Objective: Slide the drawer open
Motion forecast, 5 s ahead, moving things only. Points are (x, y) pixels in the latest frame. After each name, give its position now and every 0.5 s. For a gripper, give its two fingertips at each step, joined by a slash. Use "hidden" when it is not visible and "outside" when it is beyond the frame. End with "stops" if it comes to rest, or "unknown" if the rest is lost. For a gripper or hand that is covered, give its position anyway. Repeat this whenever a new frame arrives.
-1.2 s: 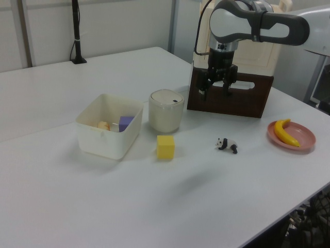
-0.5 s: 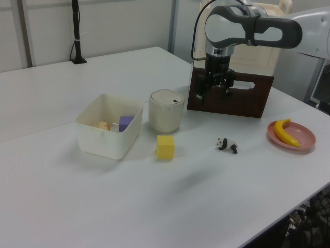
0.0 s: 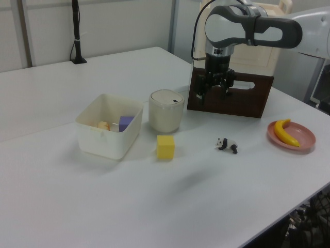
gripper: (221, 99)/(202, 104) (221, 99)/(202, 104) (221, 99)/(202, 104) (221, 99)/(202, 104) (220, 99)/(202, 104) (226, 91)/(215, 100) (234, 88)/(231, 100) (237, 85)/(234, 97) (240, 80)/(238, 91) (239, 83)/(237, 94) (231, 91)/(231, 99)

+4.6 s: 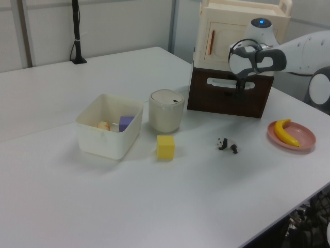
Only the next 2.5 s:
gripper: (238, 85)/(237, 96) (229, 91)/(228, 98) (222, 94)/(223, 101) (219, 104)/(220, 111) (216, 97)/(202, 105) (215, 96)/(194, 101)

